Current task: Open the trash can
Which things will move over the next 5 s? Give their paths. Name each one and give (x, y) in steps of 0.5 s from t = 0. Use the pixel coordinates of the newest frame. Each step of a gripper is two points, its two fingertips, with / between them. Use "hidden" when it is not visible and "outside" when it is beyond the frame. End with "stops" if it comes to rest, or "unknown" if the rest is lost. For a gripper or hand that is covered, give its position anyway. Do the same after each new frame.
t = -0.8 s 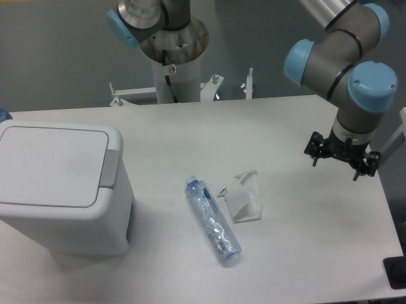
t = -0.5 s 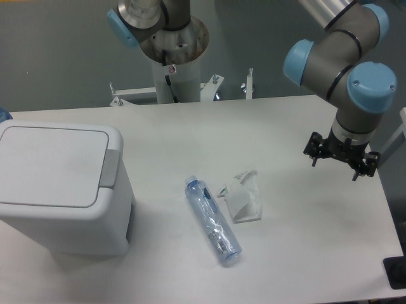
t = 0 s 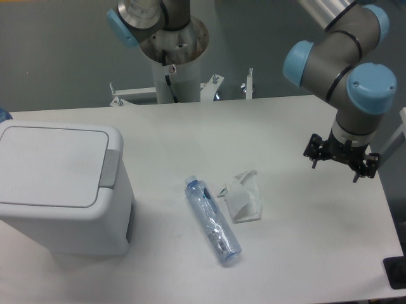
gripper: (355, 177)/(317, 164) (352, 181)/(314, 169) (339, 182)/(298, 177) (313, 191)/(269, 189) (268, 194)/(220, 188) (214, 183)/(165, 173) (170, 181)/(121, 170) (164, 181)/(116, 170) stops

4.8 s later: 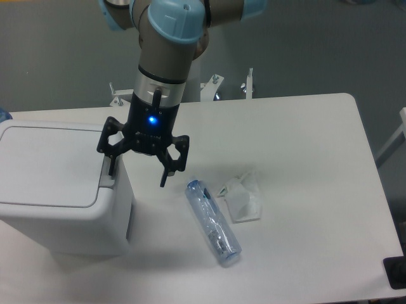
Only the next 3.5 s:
white trash can lid: (51, 167) (35, 159) (19, 152) (6, 147) stops
gripper: (162, 183)/(115, 172) (162, 183)/(115, 172) (162, 183)/(116, 173) (164, 186)/(116, 175) (221, 200)/(172, 193) (312, 203)/(268, 199) (368, 195)/(325, 192) (366, 177)/(325, 169)

